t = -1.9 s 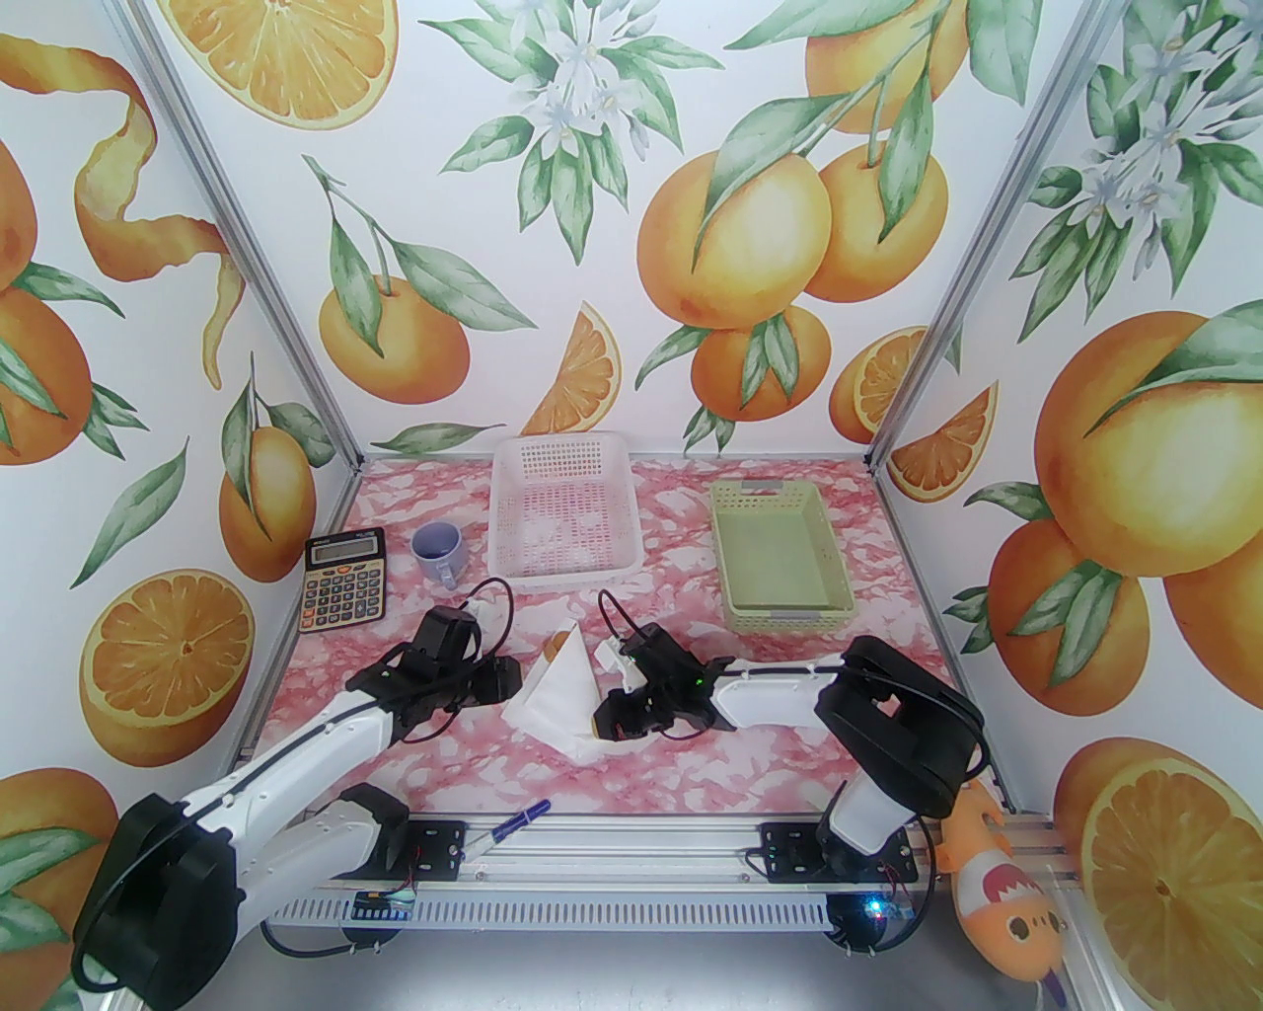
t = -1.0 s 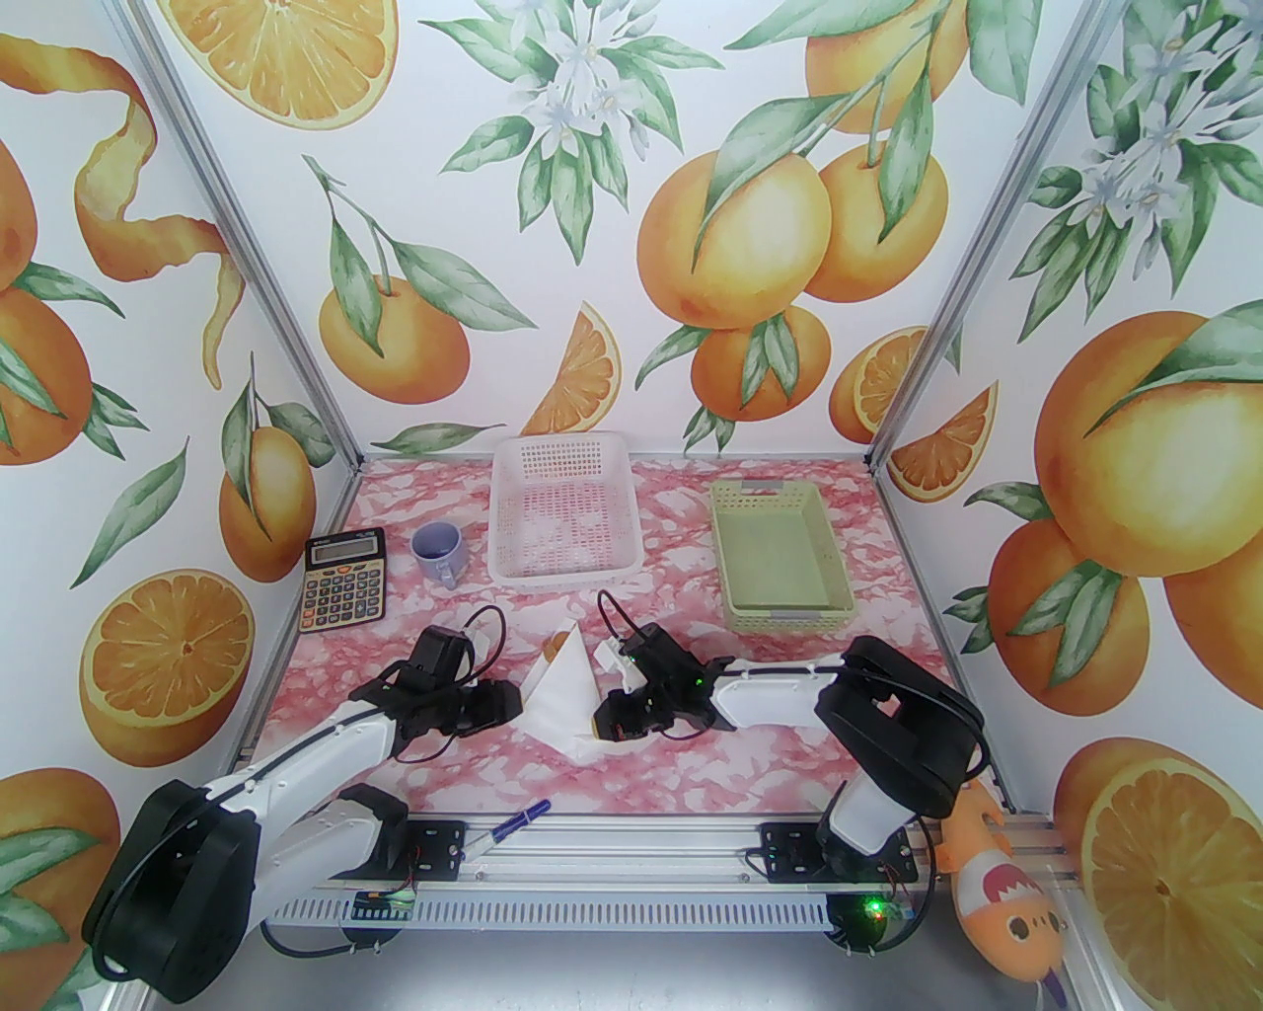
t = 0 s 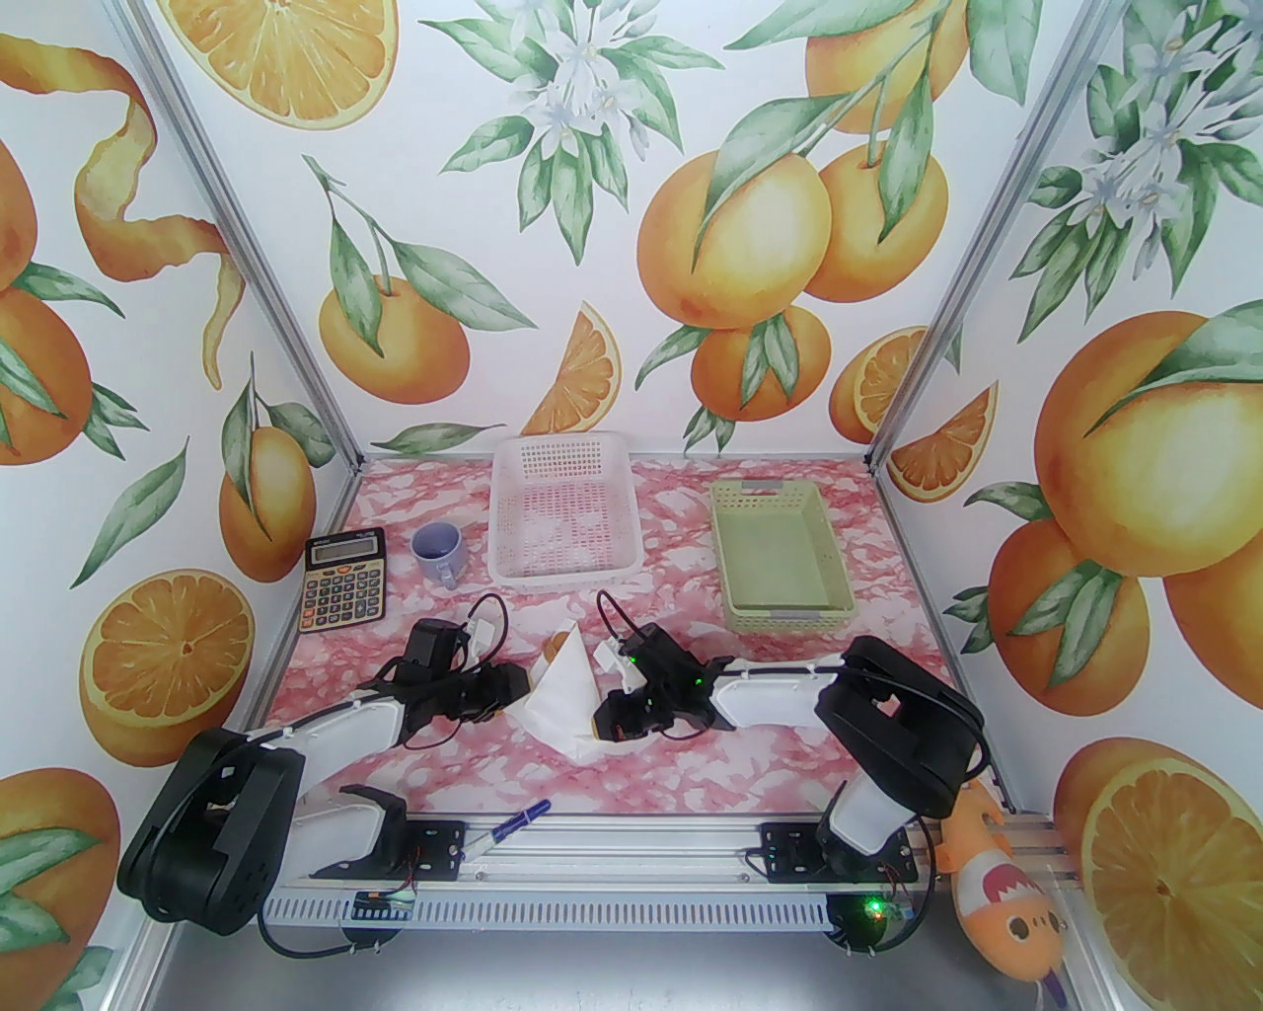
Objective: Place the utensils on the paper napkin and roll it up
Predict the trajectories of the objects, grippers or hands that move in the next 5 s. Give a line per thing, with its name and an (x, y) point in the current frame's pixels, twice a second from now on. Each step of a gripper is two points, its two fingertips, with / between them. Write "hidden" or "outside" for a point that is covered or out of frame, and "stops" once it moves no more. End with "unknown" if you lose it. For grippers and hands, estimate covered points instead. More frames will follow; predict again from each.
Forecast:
left gripper: (529, 685)/(513, 705) (531, 685)/(516, 701) (535, 681)/(521, 691) (546, 663)/(533, 676) (525, 680)/(516, 688) (516, 699)/(502, 711) (524, 705)/(509, 719) (530, 703)/(518, 715) (532, 700)/(523, 708) (537, 694)/(531, 699) (556, 676)/(550, 681)

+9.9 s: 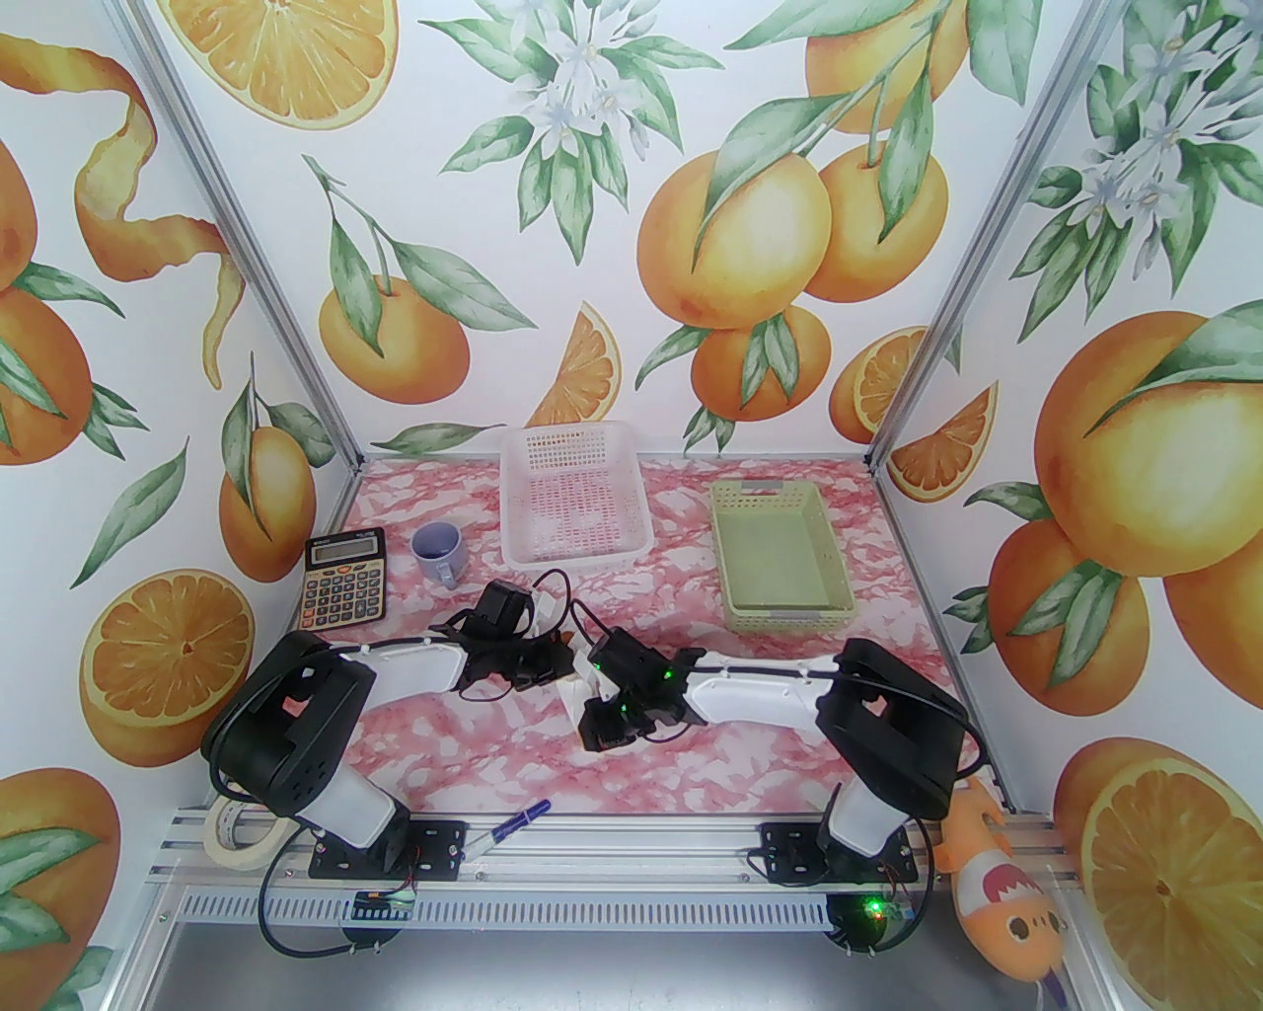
right gripper: (580, 737)/(586, 744) (600, 707)/(604, 717) (595, 714)/(599, 724) (591, 721)/(595, 731) (590, 723)/(594, 733) (590, 713)/(596, 723) (581, 702)/(588, 712) (587, 703)/(592, 712) (600, 711)/(604, 719) stops

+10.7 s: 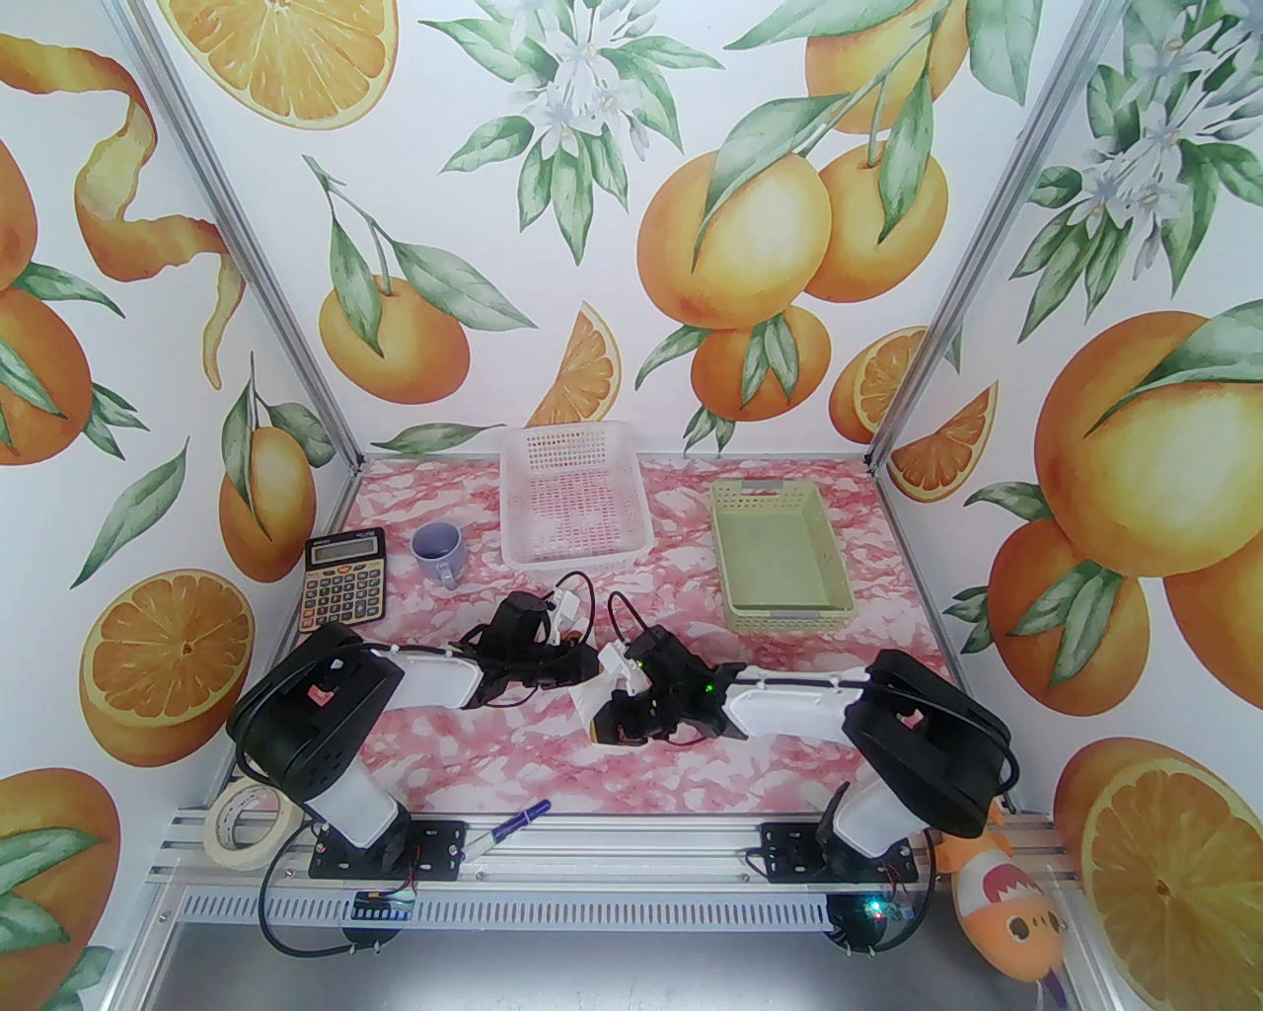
left gripper: (602, 667)/(596, 673) (604, 667)/(598, 673) (604, 667)/(598, 673) (604, 667)/(598, 673) (604, 667)/(598, 673) (595, 670)/(589, 676) (580, 673)/(575, 681) (574, 676)/(568, 687) (581, 679)/(573, 691) stops
right gripper: (590, 731)/(596, 739) (596, 739)/(600, 746) (614, 744)/(618, 752) (608, 685)/(612, 693) stops

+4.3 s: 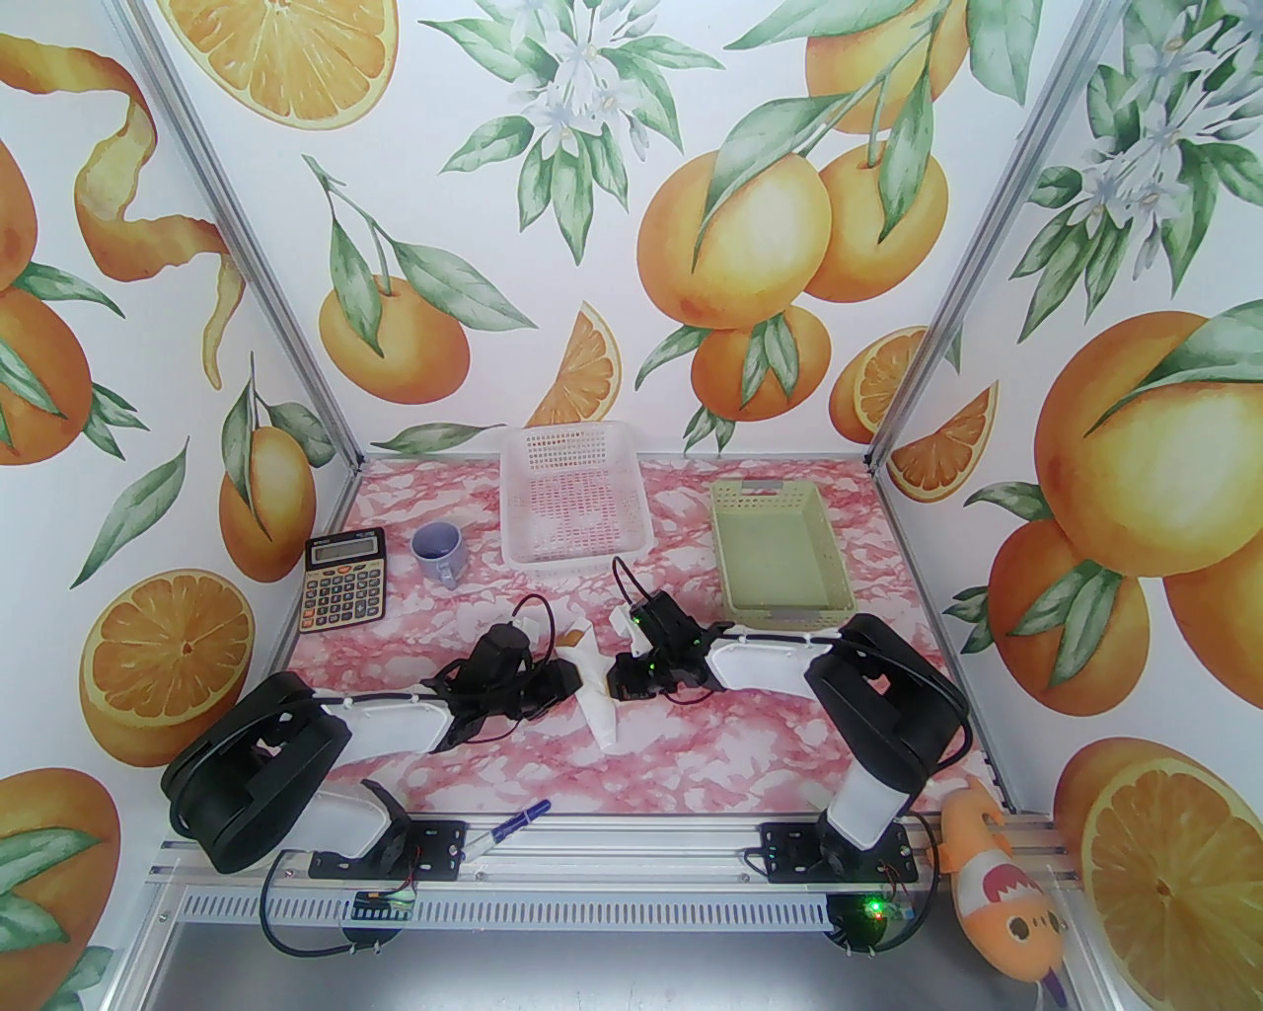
white paper napkin: (590, 683) (592, 682) (593, 680) (594, 672) (588, 635) (584, 568) (592, 530) (599, 522) (596, 519) (608, 512) (611, 515)
orange fork: (586, 679) (588, 677) (591, 675) (591, 666) (583, 632) (578, 574) (585, 542) (591, 535) (592, 528) (605, 518) (605, 522)
left gripper: (582, 679)/(574, 691) (585, 679)/(579, 689) (588, 679)/(583, 687) (589, 672)/(585, 678) (583, 642)/(579, 648) (581, 589)/(576, 592) (590, 560)/(583, 560) (597, 552)/(589, 553) (597, 546)/(589, 547) (589, 550)/(580, 534) (590, 557)/(578, 529)
right gripper: (606, 685)/(610, 693) (605, 685)/(610, 693) (604, 685)/(610, 693) (612, 681)/(618, 687) (629, 651)/(636, 652) (634, 639)/(642, 604) (619, 629)/(635, 572) (601, 609)/(626, 562) (599, 592)/(616, 570) (608, 580)/(618, 573) (608, 585)/(616, 580)

